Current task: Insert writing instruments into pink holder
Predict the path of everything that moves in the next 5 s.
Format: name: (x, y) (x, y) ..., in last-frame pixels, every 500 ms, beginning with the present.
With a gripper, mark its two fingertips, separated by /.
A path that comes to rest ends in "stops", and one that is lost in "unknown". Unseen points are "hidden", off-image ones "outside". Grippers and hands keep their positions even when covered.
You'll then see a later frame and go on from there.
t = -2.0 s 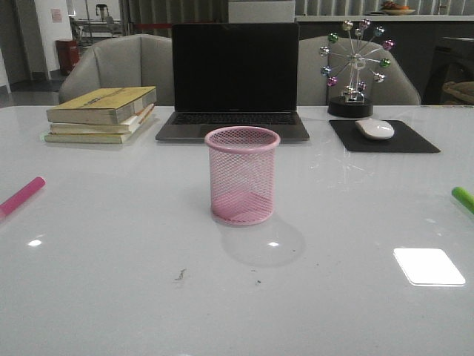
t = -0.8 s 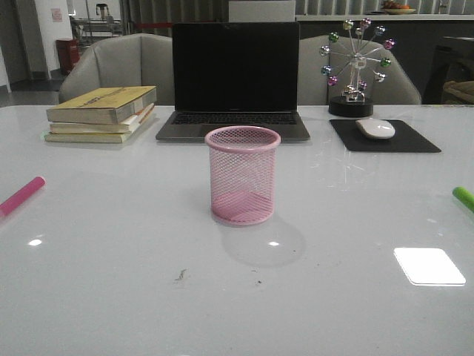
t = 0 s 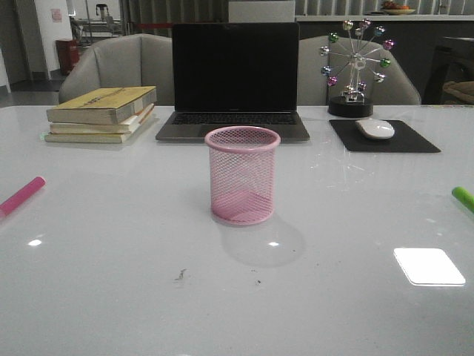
green highlighter pen: (470, 205) (470, 205) (470, 205) (470, 205) (470, 205) (471, 205) (471, 155) (414, 70) (295, 58) (254, 129) (238, 162)
robot's right gripper: outside outside outside (470, 179)/outside (448, 196)/outside (458, 198)/outside (462, 149)/outside (423, 26)/(446, 26) outside (231, 85)/(254, 84) (247, 3)/(284, 4)

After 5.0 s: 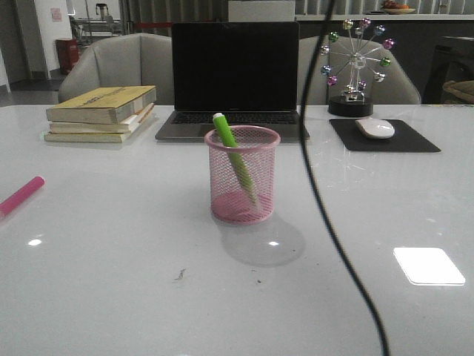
pink highlighter pen: (17, 200) (17, 200) (17, 200) (17, 200) (17, 200) (17, 200) (12, 198) (18, 167) (76, 83) (208, 64) (240, 95)
robot's left gripper: outside outside outside outside (10, 181)/(42, 182) (11, 186)/(44, 187) (17, 190)/(36, 191) (14, 151)/(29, 152) (65, 38)/(81, 38) (228, 6)/(246, 6) (264, 57)/(280, 59)
robot's right gripper: outside (430, 46)/(472, 41) (457, 72)/outside stops

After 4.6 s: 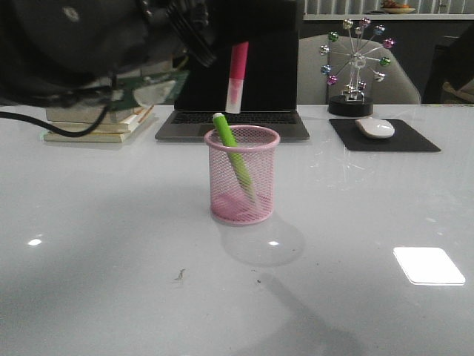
pink highlighter pen: (238, 63) (240, 104) (242, 144) (243, 161) stops
robot's left gripper: (241, 13)/(259, 13) (263, 66)/(279, 68) (258, 89)/(288, 94) (232, 34)/(264, 38) outside outside outside outside outside outside outside
robot's right gripper: (458, 73)/outside (458, 73)/outside (458, 73)/outside (458, 73)/outside (458, 73)/outside (462, 72)/outside outside outside stops

